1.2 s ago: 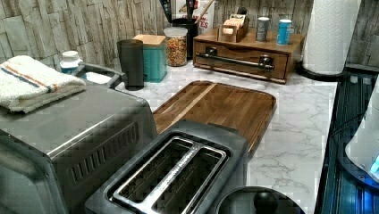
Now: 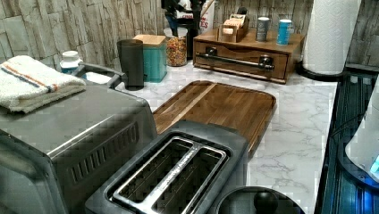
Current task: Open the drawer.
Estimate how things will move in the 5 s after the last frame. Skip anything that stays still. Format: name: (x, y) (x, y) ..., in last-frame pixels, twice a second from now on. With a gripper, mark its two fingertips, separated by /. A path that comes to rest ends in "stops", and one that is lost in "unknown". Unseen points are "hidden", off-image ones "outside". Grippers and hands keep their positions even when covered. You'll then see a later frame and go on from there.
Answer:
wooden drawer with black bar handle: (245, 54) (245, 54) (245, 54) (245, 54) (245, 54) (245, 54) (245, 54) (244, 55) (244, 55) (241, 58) (235, 64)
black robot gripper: (176, 36)/(196, 33) (198, 45)/(215, 38) (215, 48)/(228, 39) (214, 46)/(226, 37) (207, 43)/(220, 34) (214, 61)/(225, 51) (221, 77)/(231, 65) (220, 78)/(230, 66) (219, 80)/(229, 67) (215, 84)/(226, 71) (208, 91)/(219, 78)

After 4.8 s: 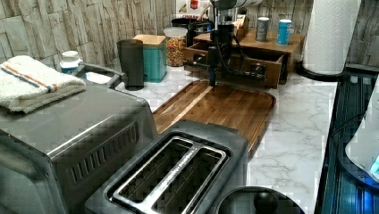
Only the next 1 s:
wooden drawer with black bar handle: (238, 60) (230, 69) (228, 70)
black robot gripper: (212, 87)/(223, 74) (201, 98)/(213, 84) (197, 99)/(210, 85)

